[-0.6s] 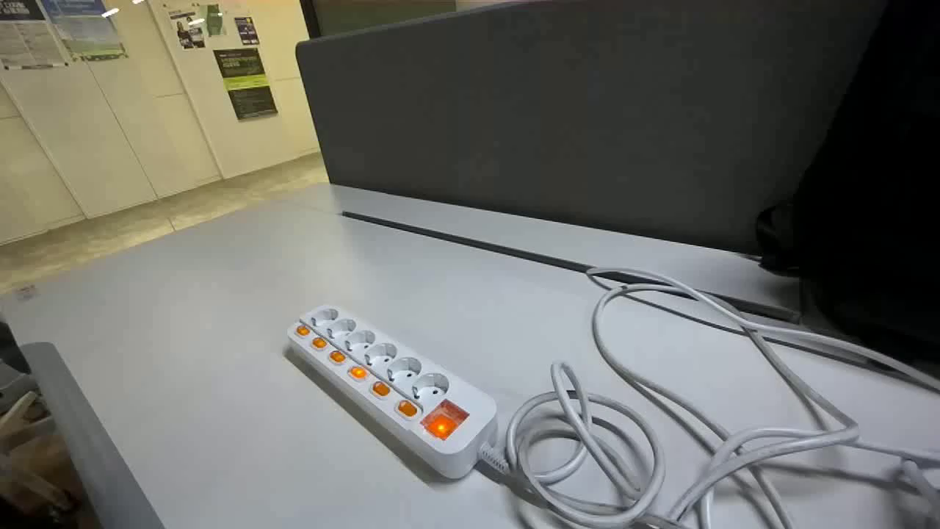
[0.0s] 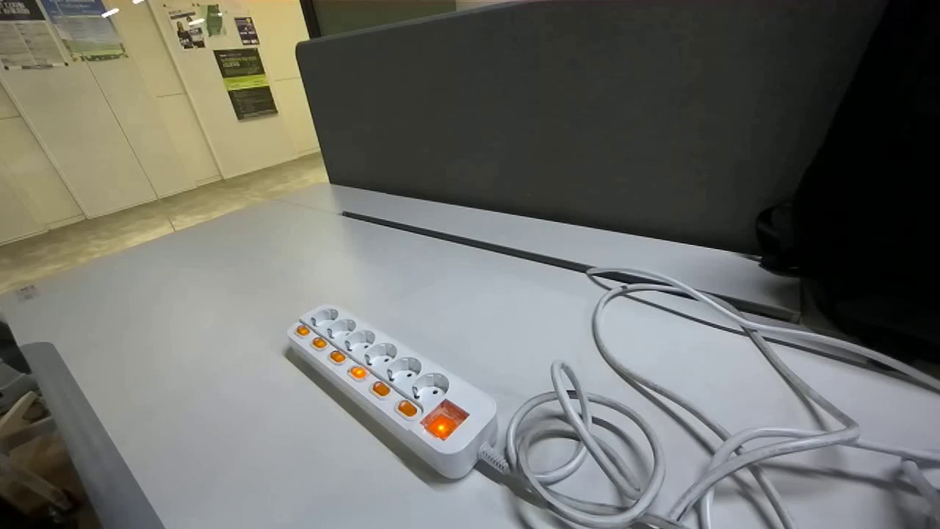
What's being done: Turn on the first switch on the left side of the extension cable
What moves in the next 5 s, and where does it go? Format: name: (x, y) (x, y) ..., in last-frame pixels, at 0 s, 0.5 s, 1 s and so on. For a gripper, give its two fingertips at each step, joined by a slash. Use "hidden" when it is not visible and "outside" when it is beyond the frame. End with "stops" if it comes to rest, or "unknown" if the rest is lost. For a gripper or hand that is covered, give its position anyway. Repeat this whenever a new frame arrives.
black robot gripper: outside outside (103, 165)/(253, 191) (215, 272)/(320, 276) (237, 300)/(322, 303) (251, 313)/(326, 319) (252, 310)/(325, 314) (261, 300)/(318, 300) (288, 303)/(309, 300) (295, 311)/(302, 308) (292, 314)/(300, 311)

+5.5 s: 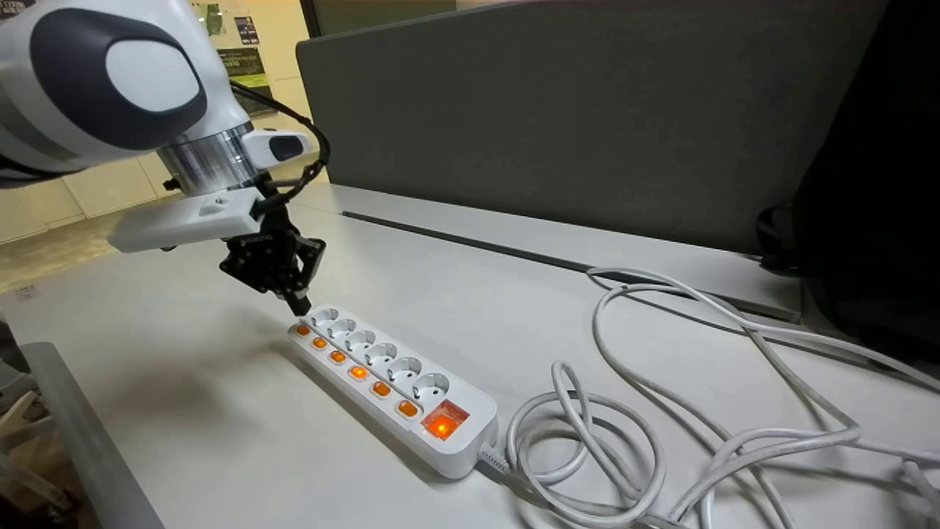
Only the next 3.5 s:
white power strip: (391, 388) (391, 388) (391, 388) (392, 386) (393, 385) (398, 386) (405, 390) (411, 400)
black robot gripper: (300, 316)/(307, 313) (296, 323)/(303, 320) (298, 332)/(305, 329) (299, 325)/(307, 322) (302, 323)/(309, 320) (307, 323)/(314, 319) (313, 325)/(320, 321) (313, 334)/(320, 329)

